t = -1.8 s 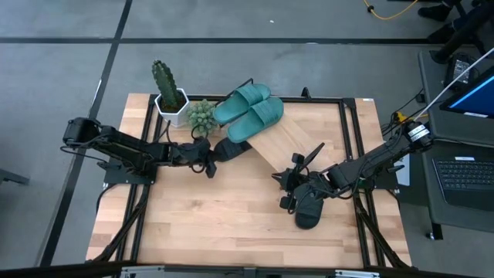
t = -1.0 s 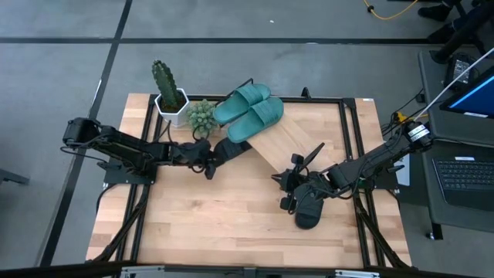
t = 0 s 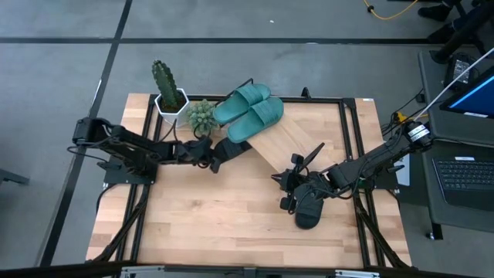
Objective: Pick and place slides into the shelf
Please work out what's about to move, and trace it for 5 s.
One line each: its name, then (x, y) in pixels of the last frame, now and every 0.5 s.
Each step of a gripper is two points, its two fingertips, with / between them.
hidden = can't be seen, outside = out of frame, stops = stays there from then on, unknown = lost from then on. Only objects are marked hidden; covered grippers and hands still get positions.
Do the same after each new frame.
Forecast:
black slide sandal: (235, 146) (235, 146) (235, 146) (235, 146) (236, 146) (236, 147) (237, 151) (238, 160) (235, 168) (233, 167) (234, 155)
robot's left gripper: (223, 154)/(229, 159) (223, 149)/(229, 153) (226, 149)/(232, 153) (229, 148)/(234, 151) (228, 146)/(233, 149) (231, 149)/(231, 150) (233, 157)/(233, 157) (226, 164)/(226, 164) (219, 171)/(219, 171) (210, 172)/(210, 172) (214, 158)/(214, 158)
robot's right gripper: (272, 177)/(273, 176) (272, 177)/(273, 176) (272, 177)/(273, 176) (272, 177)/(273, 176) (272, 177)/(273, 176) (273, 179)/(273, 177) (274, 185)/(274, 183) (273, 185)/(274, 184) (273, 184)/(274, 182) (266, 184)/(266, 183) (261, 180)/(262, 178)

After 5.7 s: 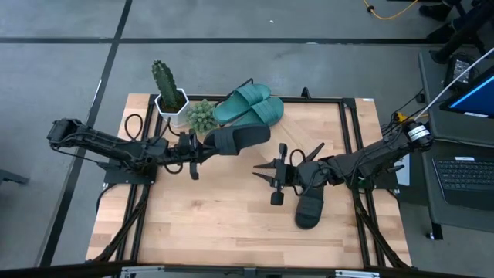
black slide sandal: (237, 138) (237, 136) (236, 133) (235, 130) (236, 133) (237, 134) (237, 133) (236, 132) (237, 132) (238, 131) (245, 129)
robot's right gripper: (253, 172)/(254, 167) (249, 160)/(251, 151) (237, 159)/(239, 150) (232, 156)/(234, 146) (238, 153)/(241, 144) (237, 155)/(239, 146) (235, 154)/(237, 148) (236, 148)/(236, 147) (237, 147)/(237, 146) (240, 146)/(240, 146) (243, 143)/(243, 143)

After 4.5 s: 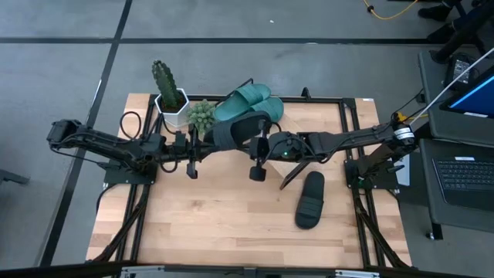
black slide sandal: (238, 131) (245, 129) (261, 135) (270, 139) (274, 147) (278, 148) (278, 146) (276, 142) (275, 141) stops
robot's right gripper: (240, 146)/(240, 146) (243, 143)/(243, 143) (264, 147)/(264, 146) (277, 149)/(277, 149) (279, 157)/(278, 157) (282, 159)/(282, 159) (283, 155)/(283, 155) (280, 150)/(280, 149) (278, 147)/(278, 147) stops

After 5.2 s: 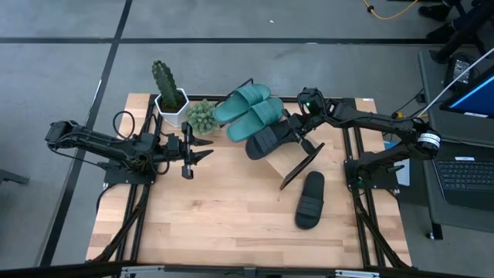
robot's right gripper: (277, 143)/(277, 143) (277, 141)/(277, 141) (273, 138)/(273, 138) (275, 136)/(275, 136) (275, 136)/(275, 136) (275, 137)/(273, 134) (276, 138)/(273, 132) (276, 138)/(273, 133) (278, 137)/(275, 131) (278, 135)/(275, 129) (282, 131)/(279, 125)

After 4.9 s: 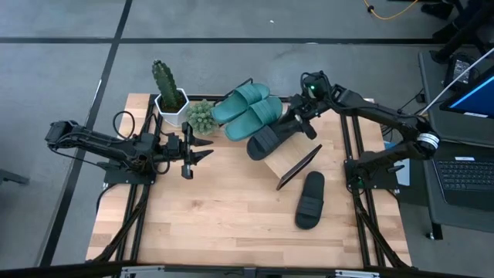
robot's right gripper: (281, 131)/(278, 125) (277, 142)/(277, 141) (275, 157)/(275, 157) (269, 165)/(269, 165) (266, 158)/(266, 158) (265, 154)/(265, 154) (263, 164)/(263, 164) (279, 165)/(279, 165) (294, 182)/(294, 182) (314, 179)/(314, 179) (321, 186)/(321, 186)

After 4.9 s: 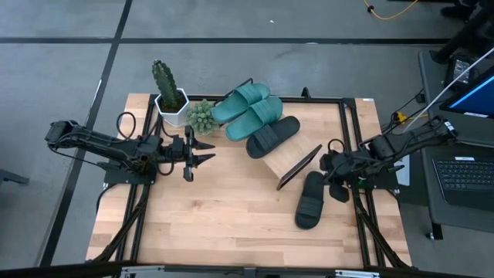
robot's right gripper: (320, 184)/(320, 184) (319, 198)/(319, 198) (318, 196)/(318, 193) (317, 197)/(317, 191) (315, 202)/(315, 195) (313, 207)/(313, 200) (310, 209)/(309, 202) (310, 207)/(309, 204) (309, 206)/(309, 206) (307, 207)/(307, 207) (306, 210)/(306, 210)

